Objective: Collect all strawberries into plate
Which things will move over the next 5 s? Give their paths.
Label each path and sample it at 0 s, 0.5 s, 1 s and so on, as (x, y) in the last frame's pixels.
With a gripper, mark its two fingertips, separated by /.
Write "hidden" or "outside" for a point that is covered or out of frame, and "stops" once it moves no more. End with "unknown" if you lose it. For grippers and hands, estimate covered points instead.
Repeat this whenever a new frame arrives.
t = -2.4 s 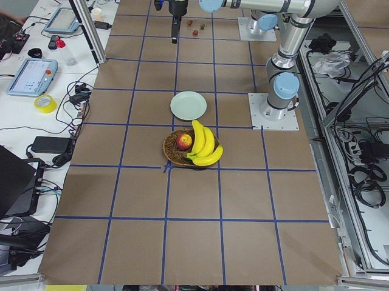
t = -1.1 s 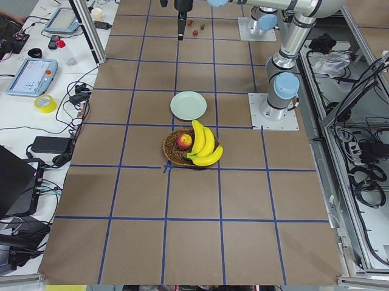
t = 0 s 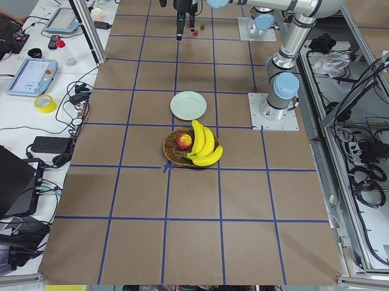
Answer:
red strawberry: (195, 33) (195, 33) (195, 33) (193, 35) (188, 48) (184, 58) (184, 62) (184, 66) stops
robot's left gripper: (179, 41)/(179, 29) (178, 41)/(179, 29) (178, 41)/(179, 29) (178, 41)/(179, 29) (178, 41)/(179, 29) (178, 41)/(179, 29) (178, 41)/(179, 29) (178, 41)/(179, 30) (177, 41)/(178, 29) (171, 51)/(174, 39) (175, 65)/(178, 54)
robot's right gripper: (195, 33)/(195, 26) (197, 40)/(198, 33) (198, 38)/(198, 36) (196, 40)/(197, 37) (192, 52)/(193, 49) (185, 67)/(187, 64) (186, 71)/(188, 66) (184, 61)/(187, 53) (185, 35)/(187, 27) (189, 23)/(188, 14) (193, 22)/(192, 15)

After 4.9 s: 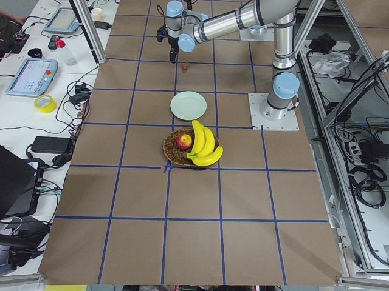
red strawberry: (184, 67) (184, 67) (184, 67) (181, 68) (176, 69) (173, 73) (177, 92) (180, 105) (180, 107) stops
robot's left gripper: (173, 63)/(177, 52) (179, 69)/(183, 59) (184, 72)/(187, 63) (185, 71)/(186, 66) (182, 68)/(183, 65) (171, 76)/(172, 72) (175, 96)/(176, 92) (181, 109)/(182, 105) (179, 109)/(182, 99) (182, 84)/(183, 73) (190, 71)/(189, 62)
robot's right gripper: (192, 21)/(191, 14) (193, 26)/(192, 20) (193, 28)/(193, 24) (192, 25)/(191, 23) (190, 31)/(190, 29) (189, 50)/(190, 47) (187, 65)/(188, 63) (186, 70)/(189, 64) (180, 49)/(183, 41) (187, 29)/(189, 22) (197, 25)/(197, 18)

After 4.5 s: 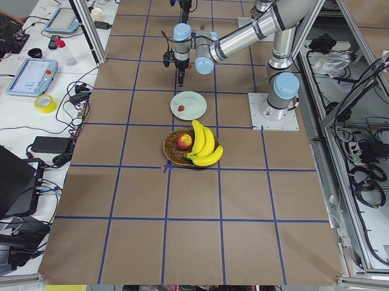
red strawberry: (189, 66) (189, 66) (189, 66) (189, 66) (188, 72) (185, 83) (183, 93) (184, 100) (188, 106) stops
red strawberry: (202, 27) hidden hidden hidden hidden hidden hidden hidden hidden hidden (192, 73)
robot's left gripper: (181, 85)/(183, 74) (190, 72)/(189, 62) (189, 71)/(188, 62) (188, 71)/(187, 63) (188, 68)/(188, 65) (180, 70)/(180, 66) (179, 93)/(180, 89) (186, 107)/(186, 102) (184, 109)/(185, 101) (181, 100)/(183, 88) (185, 78)/(184, 67)
robot's right gripper: (187, 29)/(189, 22) (197, 25)/(197, 17) (203, 30)/(202, 23) (205, 32)/(204, 26) (203, 30)/(203, 27) (196, 32)/(196, 30) (189, 49)/(190, 47) (187, 68)/(188, 66) (189, 75)/(191, 69) (189, 60)/(190, 53) (186, 28)/(188, 21)

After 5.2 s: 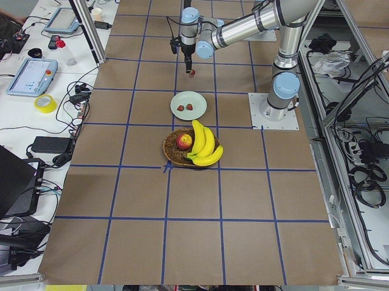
red strawberry: (192, 73) (192, 73) (192, 73) (191, 72) (187, 70) (182, 84) (179, 94) (180, 97) (182, 101) stops
robot's left gripper: (188, 73)/(186, 63) (192, 72)/(190, 62) (192, 75)/(191, 67) (192, 74)/(191, 70) (186, 71)/(186, 68) (178, 82)/(179, 78) (181, 99)/(182, 95) (180, 101)/(181, 95) (173, 75)/(175, 63) (181, 41)/(183, 29) (179, 35)/(181, 24)
robot's right gripper: (188, 18)/(190, 11) (192, 2)/outside outside outside outside outside outside outside outside outside outside

